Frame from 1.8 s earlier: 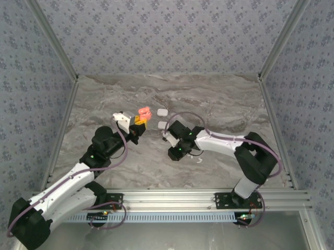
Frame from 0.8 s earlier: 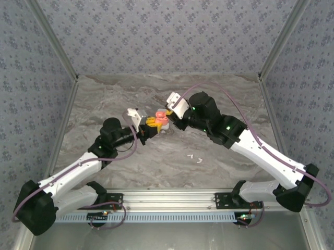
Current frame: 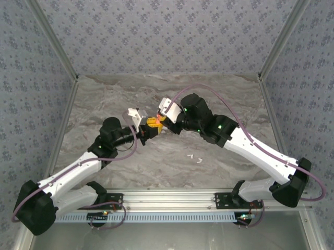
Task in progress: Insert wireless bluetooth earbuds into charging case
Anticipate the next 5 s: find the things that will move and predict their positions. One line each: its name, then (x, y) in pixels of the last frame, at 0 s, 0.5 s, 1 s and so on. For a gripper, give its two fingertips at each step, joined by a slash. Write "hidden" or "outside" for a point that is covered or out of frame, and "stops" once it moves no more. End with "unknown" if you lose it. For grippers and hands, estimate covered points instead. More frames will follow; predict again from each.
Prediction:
pink charging case: (162, 119) (162, 119) (163, 115) (163, 115) (163, 117) (163, 118) (163, 130) (164, 138) stops
robot's left gripper: (161, 121)/(162, 123) (161, 121)/(162, 123) (160, 117)/(162, 120) (160, 117)/(162, 119) (161, 117)/(162, 120) (161, 118)/(162, 121) (159, 136)/(161, 136) (164, 138)/(166, 137) (157, 139)/(165, 137) (130, 118)/(146, 115) (100, 126)/(115, 117)
robot's right gripper: (160, 116)/(162, 113) (162, 116)/(167, 106) (171, 112)/(181, 99) (161, 121)/(167, 110) (163, 120)/(168, 109) (170, 113)/(179, 103) (188, 104)/(204, 97) (190, 105)/(206, 98) (191, 108)/(208, 101) (172, 119)/(187, 110) (144, 132)/(157, 121)

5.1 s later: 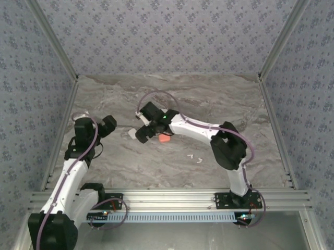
white charging case: (134, 134) hidden hidden hidden hidden (161, 122) (161, 122) (160, 122) (161, 120) (163, 117) (164, 117)
robot's left gripper: (96, 129)/(111, 118) (93, 133)/(107, 122) (93, 133)/(107, 122) (97, 131)/(111, 121) (117, 118)/(126, 113) (143, 116)/(149, 115) (156, 118)/(160, 119) (160, 120)/(162, 121) (160, 118)/(161, 118) (161, 116)/(163, 118) (163, 117)/(164, 119)
robot's right gripper: (139, 134)/(153, 123) (130, 136)/(141, 126) (131, 137)/(137, 131) (138, 135)/(143, 130) (155, 125)/(159, 118) (161, 123)/(165, 115) (160, 124)/(164, 116) (160, 124)/(164, 116) (162, 127)/(172, 108) (171, 121)/(182, 104) (168, 116)/(180, 100)

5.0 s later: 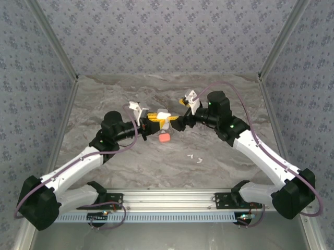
white earbud: (190, 156) (190, 156) (190, 156) (190, 156) (190, 156) hidden hidden hidden (174, 115) (165, 120) (162, 123)
robot's left gripper: (163, 117)/(164, 119) (164, 119)/(166, 121) (163, 118)/(165, 120) (159, 116)/(161, 118) (158, 116)/(160, 118) (157, 116)/(159, 118) (157, 116)/(159, 118) (160, 119)/(162, 121) (164, 124)/(166, 126) stops
robot's right gripper: (168, 116)/(180, 100) (169, 109)/(181, 95) (183, 105)/(199, 94) (190, 137)/(203, 136) (187, 151)/(197, 151) (188, 154)/(194, 154) (189, 152)/(192, 152) (189, 121)/(192, 119) (174, 109)/(177, 106) (165, 116)/(168, 112) (163, 120)/(165, 116)

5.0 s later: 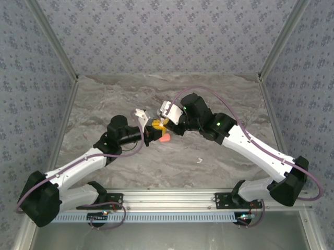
white charging case: (165, 123) (166, 123) (162, 118) (159, 112) (156, 105) (153, 99) stops
white earbud: (162, 123) (164, 123) (160, 118) (157, 112) (154, 106) (151, 101) stops
robot's left gripper: (165, 124)/(167, 127) (165, 124)/(167, 127) (161, 119)/(163, 122) (153, 104)/(155, 106) stops
robot's right gripper: (163, 120)/(165, 116) (162, 123)/(166, 114) (178, 109)/(187, 99) (201, 121)/(213, 120) (200, 152)/(211, 152) (197, 158)/(204, 158) (196, 159)/(202, 159) (198, 155)/(202, 154) (199, 148)/(205, 147) (198, 155)/(206, 154) (196, 158)/(204, 156)

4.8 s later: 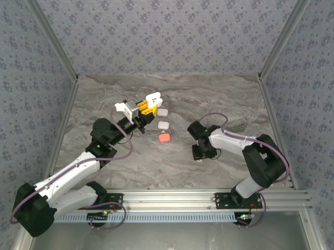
white charging case: (154, 100) (155, 100) (155, 100) (155, 101) (156, 101) (157, 102) (163, 105) (167, 108) stops
white earbud: (152, 102) (152, 102) (152, 102) (153, 102) (154, 103) (155, 103) (160, 106) (164, 108) stops
white earbud: (199, 160) (200, 161) (200, 162) (200, 162) hidden hidden hidden (172, 104) (171, 106) stops
robot's left gripper: (153, 102)/(155, 105) (153, 102)/(156, 105) (153, 102)/(156, 105) (154, 103)/(156, 106) (154, 103)/(156, 106) (154, 104)/(156, 106) (162, 107)/(164, 109) (167, 110)/(169, 112) stops
robot's right gripper: (197, 156)/(205, 155) (196, 160)/(204, 158) (199, 164)/(206, 162) (196, 160)/(203, 158) (197, 160)/(202, 159) (195, 145)/(199, 144) (186, 98)/(190, 96) (173, 98)/(177, 95) (171, 100)/(174, 98) (171, 104)/(174, 101) (169, 106)/(175, 102)

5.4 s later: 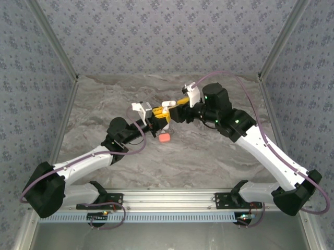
white charging case: (169, 108) (169, 108) (170, 108) (171, 113) (166, 125) (163, 145) (163, 151) stops
robot's left gripper: (169, 109)/(170, 112) (169, 109)/(170, 111) (169, 109)/(171, 111) (171, 110)/(173, 112) (168, 120)/(170, 122) (163, 147)/(166, 147) (161, 151)/(167, 151) (141, 129)/(158, 129) (96, 116)/(116, 112) (98, 119)/(117, 118) (97, 122)/(115, 121)
robot's right gripper: (169, 107)/(178, 101) (176, 101)/(189, 94) (167, 110)/(174, 103) (171, 116)/(178, 104) (194, 104)/(212, 101) (199, 107)/(217, 106) (201, 106)/(219, 106) (218, 105)/(238, 106) (233, 122)/(253, 127) (228, 121)/(246, 124) (225, 118)/(243, 120)

